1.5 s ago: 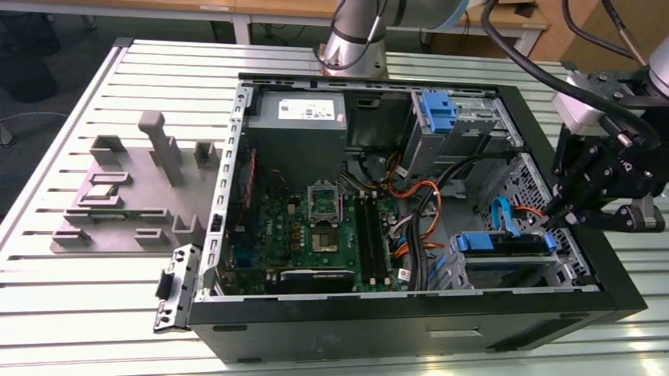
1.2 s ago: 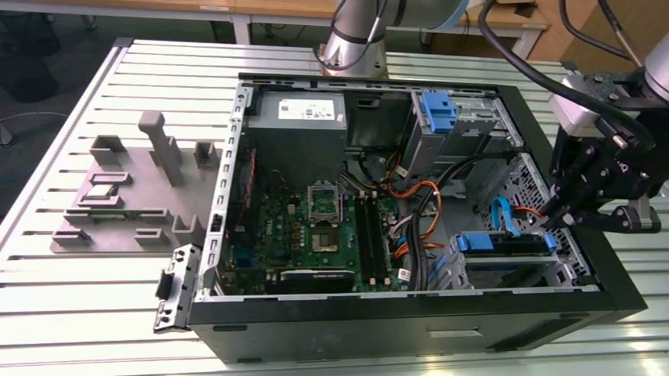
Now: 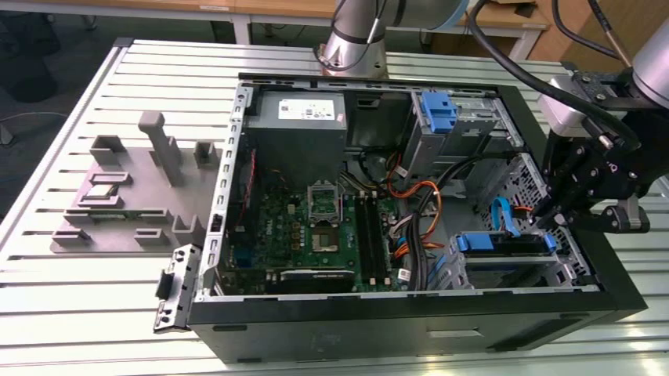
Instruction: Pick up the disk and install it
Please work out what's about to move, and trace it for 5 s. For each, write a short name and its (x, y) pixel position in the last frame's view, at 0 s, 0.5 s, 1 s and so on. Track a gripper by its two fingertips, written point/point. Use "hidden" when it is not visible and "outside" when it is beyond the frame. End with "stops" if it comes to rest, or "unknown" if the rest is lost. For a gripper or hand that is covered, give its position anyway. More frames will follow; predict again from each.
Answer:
gripper: (540, 214)/(545, 225) (540, 215)/(544, 224) (541, 217)/(543, 221) (539, 217)/(541, 221) (536, 217)/(538, 222) (535, 221)/(537, 225) (535, 226)/(537, 231) (535, 230)/(537, 235) stops

